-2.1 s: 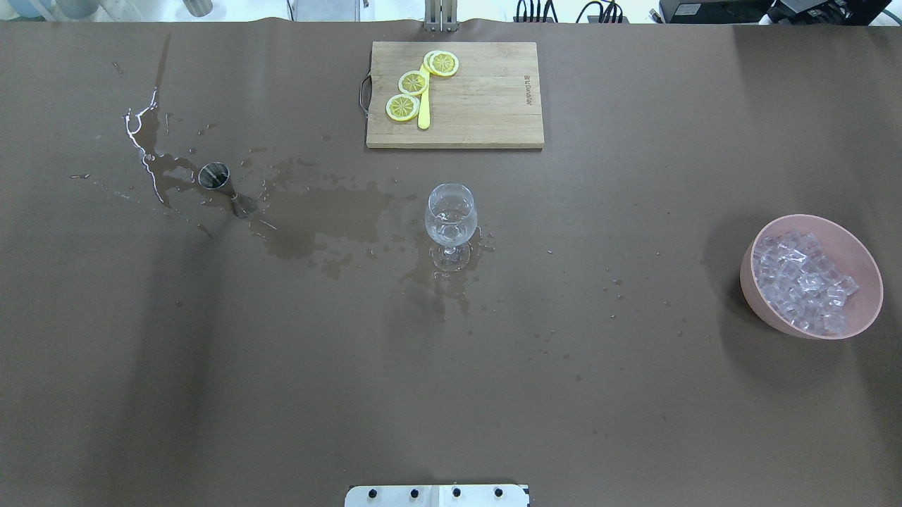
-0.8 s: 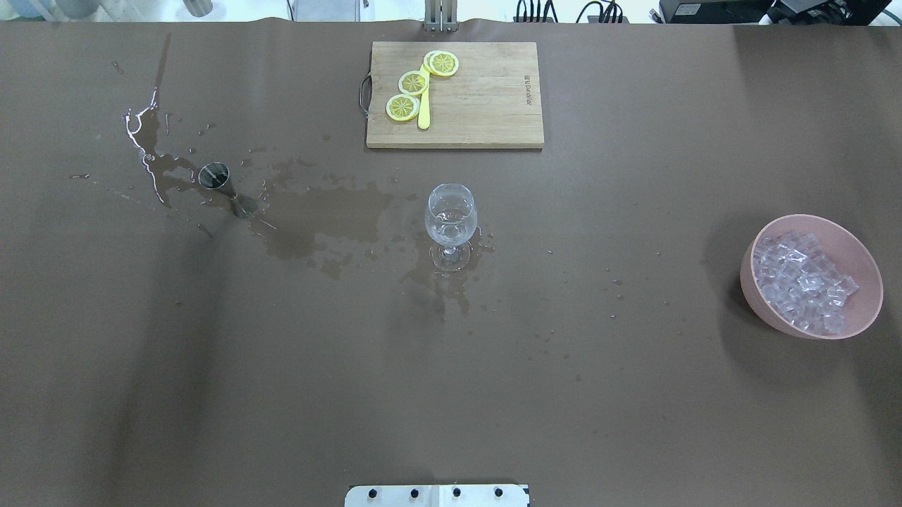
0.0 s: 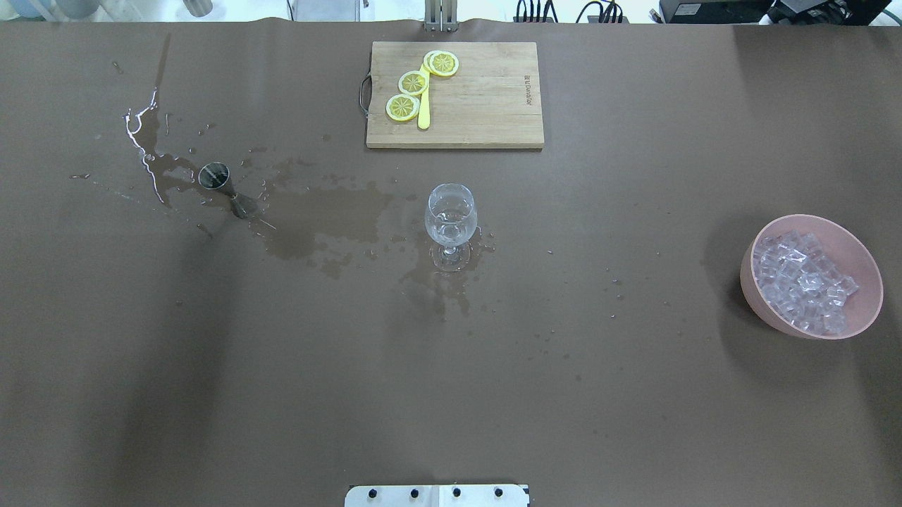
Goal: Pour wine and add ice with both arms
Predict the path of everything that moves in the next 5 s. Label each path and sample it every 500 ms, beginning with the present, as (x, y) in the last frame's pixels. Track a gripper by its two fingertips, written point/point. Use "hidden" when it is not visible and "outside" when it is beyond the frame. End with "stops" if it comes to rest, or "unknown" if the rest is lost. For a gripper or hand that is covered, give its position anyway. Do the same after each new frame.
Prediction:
robot's left gripper: outside outside outside (79, 158)/(117, 182) (128, 150)/(165, 180) (168, 168)/(205, 194) (177, 177)/(215, 194) (187, 173)/(228, 193) (205, 185)/(246, 206) (214, 182)/(255, 202) (223, 177)/(260, 197)

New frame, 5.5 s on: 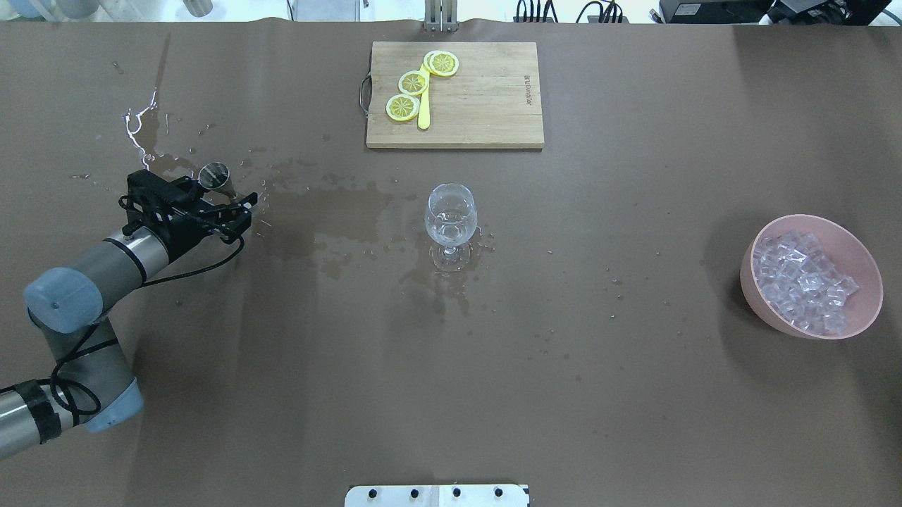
steel jigger: (227, 190) (227, 190) (227, 190) (229, 190) (234, 186) (242, 177) (251, 168) (272, 158) (301, 151) (329, 156) (366, 167)
robot's left gripper: (226, 178)/(258, 196) (226, 180)/(258, 197) (224, 184)/(255, 199) (235, 186)/(251, 193) (242, 185)/(251, 189) (256, 172)/(266, 176) (266, 166)/(275, 170) (283, 154)/(293, 160) (313, 140)/(325, 147) (329, 128)/(341, 138) (366, 164)/(377, 174)

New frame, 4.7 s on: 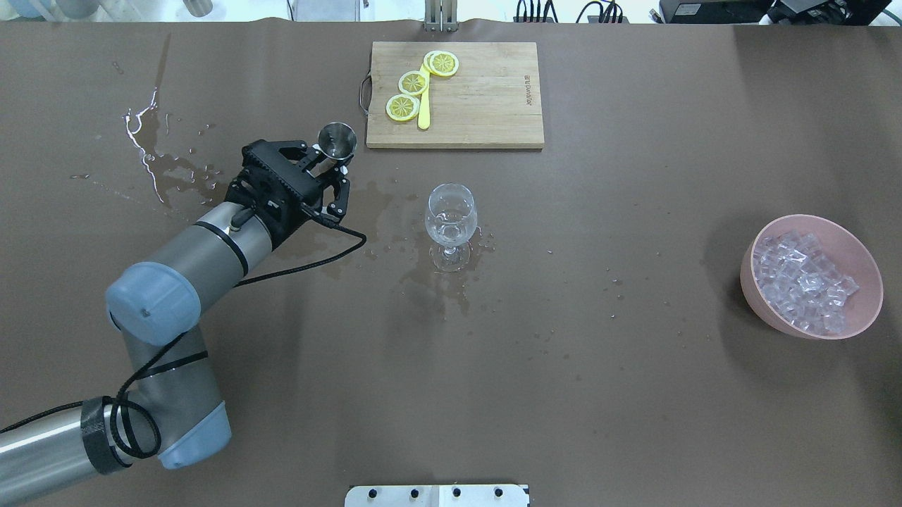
steel jigger: (340, 158) (382, 172) (403, 177) (404, 171) (405, 169) (409, 173) (414, 176) (418, 170) (419, 163) (420, 158) (418, 149)
robot's left gripper: (341, 144)/(352, 154) (382, 163)/(393, 174) (401, 163)/(411, 175) (403, 152)/(410, 165) (402, 150)/(408, 163) (405, 160)/(409, 172) (414, 159)/(416, 172) (416, 151)/(417, 164) (420, 143)/(419, 156) (417, 139)/(415, 151) (417, 128)/(416, 142)

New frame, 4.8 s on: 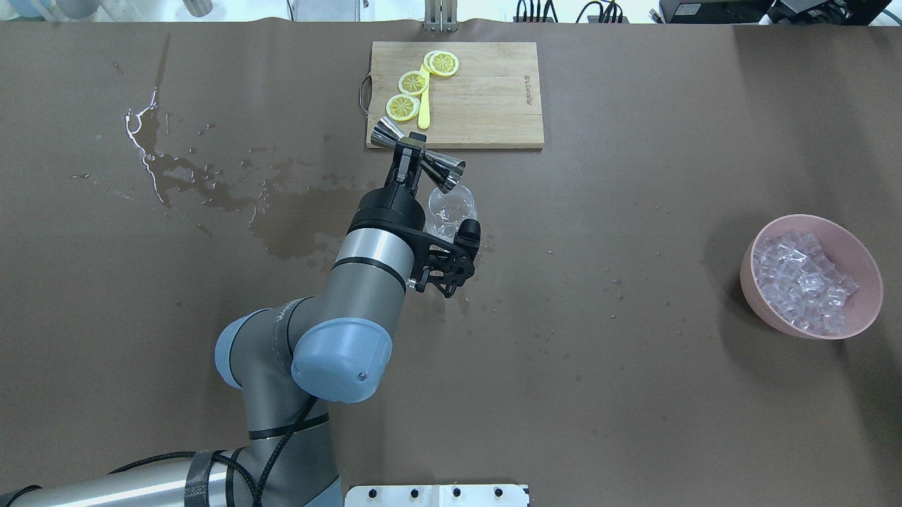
steel jigger: (420, 154) (381, 138) (301, 121) (222, 102) (154, 87) (137, 102) (114, 117) (103, 126) (101, 129) (101, 136) (96, 142)
robot's left gripper: (419, 135)/(416, 147) (387, 119)/(393, 132) (304, 108)/(318, 116) (216, 92)/(232, 95) (156, 86)/(170, 85) (134, 103)/(146, 103) (111, 117)/(123, 117) (101, 127)/(113, 126) (103, 131)/(114, 130) (101, 135)/(116, 133) (86, 145)/(134, 140)

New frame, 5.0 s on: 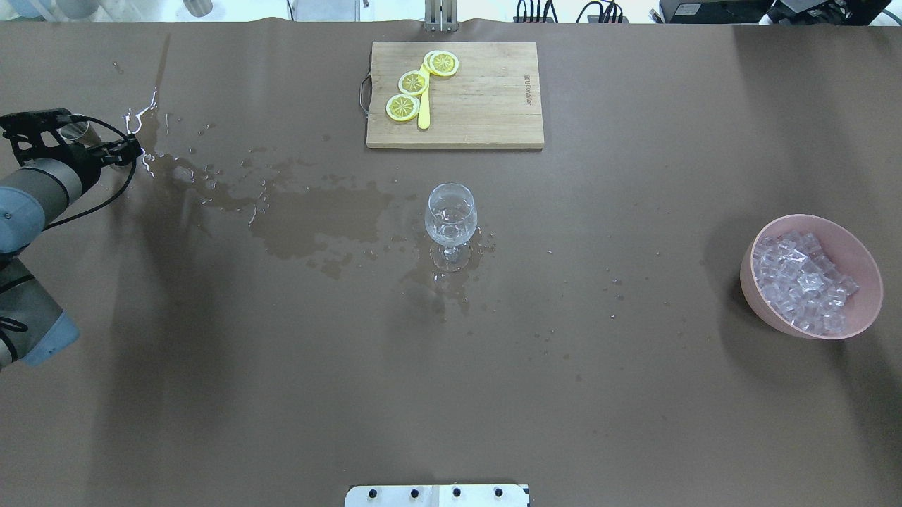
robot's left gripper: (87, 144)/(134, 139) (74, 163)/(123, 159) (26, 170)/(72, 163) outside outside outside stops
robot's right gripper: outside outside outside outside outside (896, 215)/outside (853, 232)/outside (823, 257)/(869, 235) (823, 279)/(868, 256) (807, 289)/(847, 266) (801, 289)/(837, 268)

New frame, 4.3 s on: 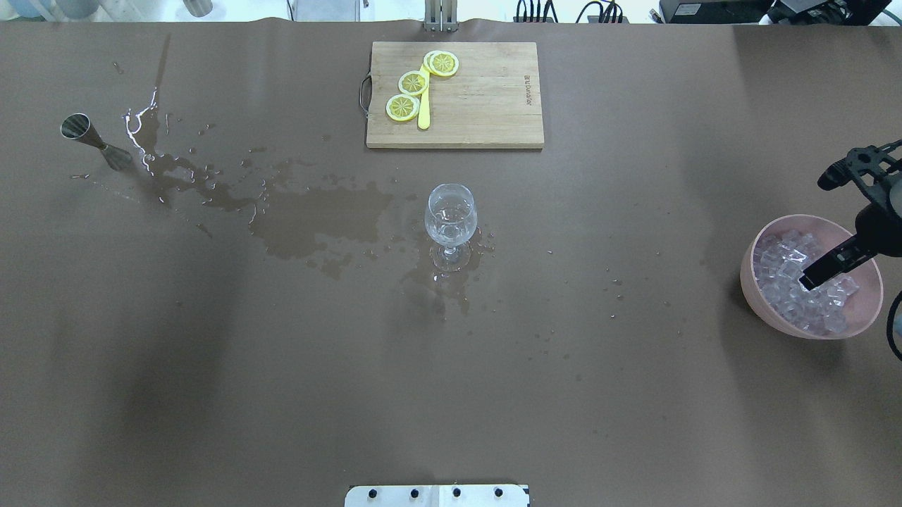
clear ice cube: (808, 283) (806, 284) (804, 284) (783, 278) (699, 249) (615, 221) (543, 211) (475, 208) (459, 198) (454, 211) (451, 225)
robot's right gripper: (812, 285)/(854, 262) (803, 290)/(841, 267) (802, 288)/(830, 272) (805, 282)/(817, 275) (765, 246)/(777, 238) (619, 208)/(635, 204) (483, 204)/(502, 205) (456, 204)/(475, 205) (451, 196)/(470, 196) (445, 191)/(468, 192) (432, 182)/(484, 184)

